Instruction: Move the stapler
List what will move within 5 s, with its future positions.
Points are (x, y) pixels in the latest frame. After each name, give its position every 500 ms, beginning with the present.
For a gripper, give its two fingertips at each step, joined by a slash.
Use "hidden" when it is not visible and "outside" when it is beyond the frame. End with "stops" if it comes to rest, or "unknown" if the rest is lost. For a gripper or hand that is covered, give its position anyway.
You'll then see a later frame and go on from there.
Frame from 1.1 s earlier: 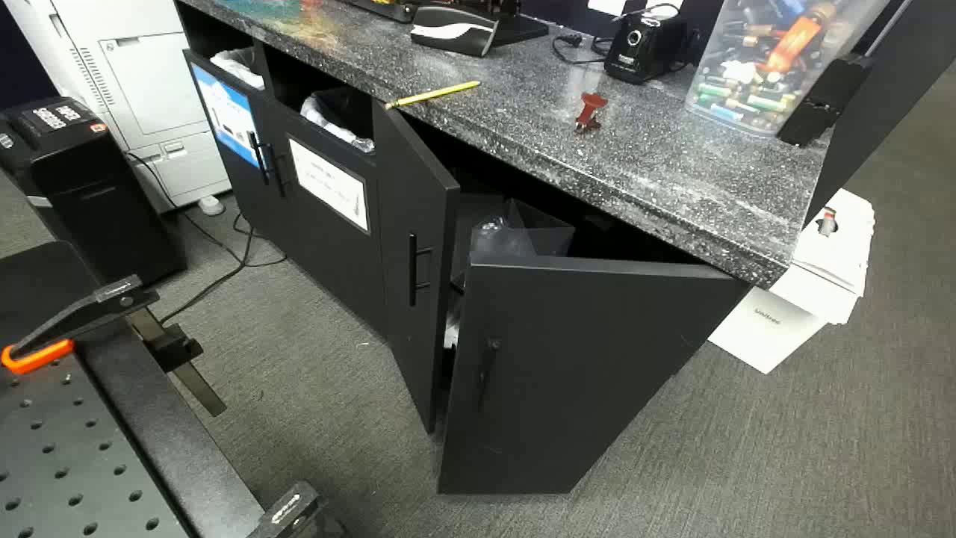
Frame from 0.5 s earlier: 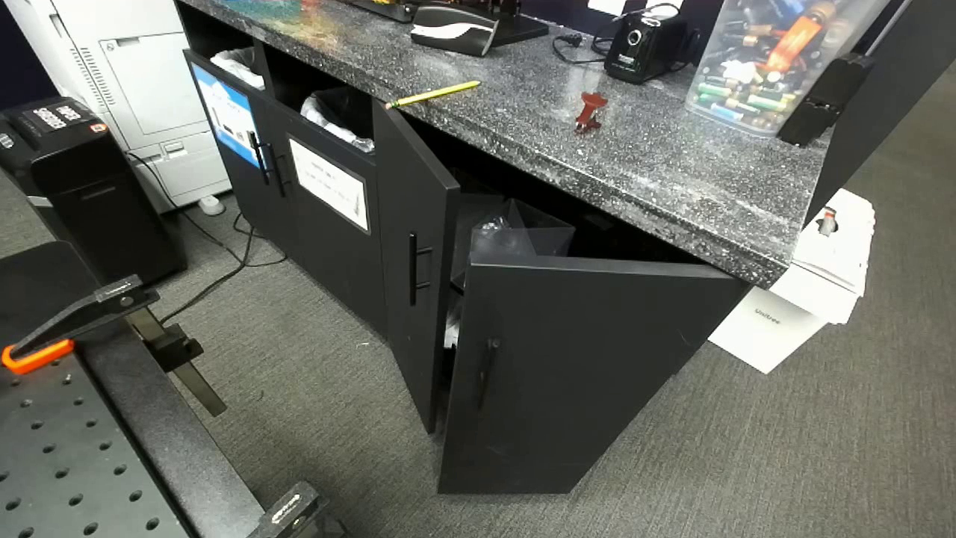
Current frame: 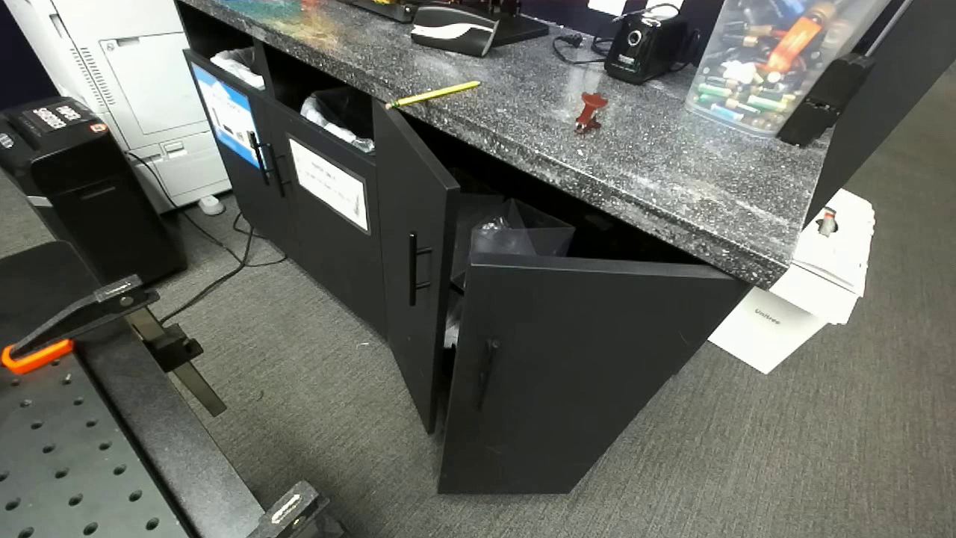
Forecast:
red binder clip: (590, 112) (590, 112) (590, 112) (590, 112) (590, 112) (590, 112) (590, 112) (590, 112) (591, 113) (591, 114) (622, 124)
gripper: outside outside (645, 32)/(558, 23) (620, 105)/(554, 89) (613, 140)/(555, 122) (613, 134)/(559, 117) (610, 125)/(556, 109) (595, 138)/(549, 119) (601, 136)/(564, 116) (603, 129)/(588, 122) (615, 116)/(602, 110)

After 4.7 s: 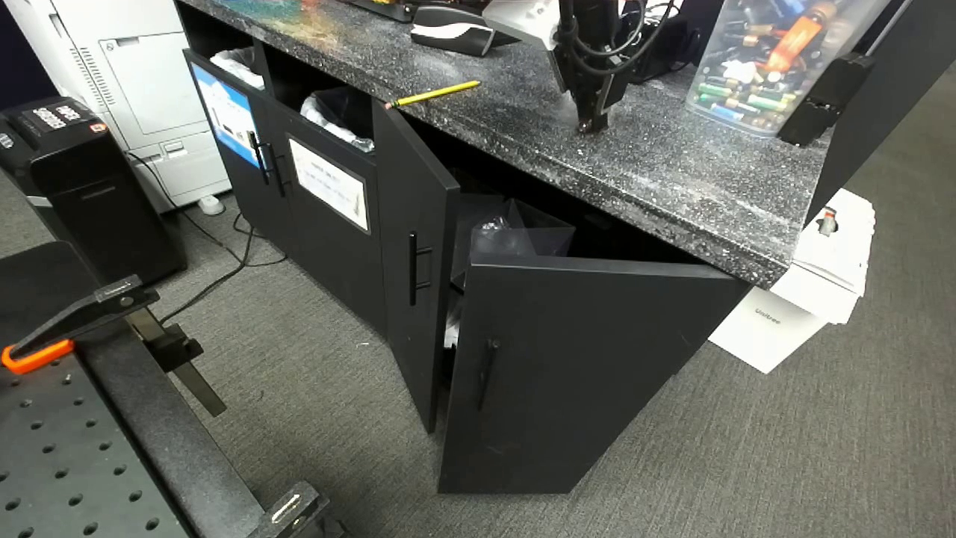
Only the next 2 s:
red binder clip: (592, 115) (649, 131) (711, 166) (743, 202) (745, 208)
gripper: (602, 127)/(589, 121) (645, 116)/(632, 109) (724, 182)/(709, 173) (758, 220)/(743, 208) (761, 234)/(725, 205)

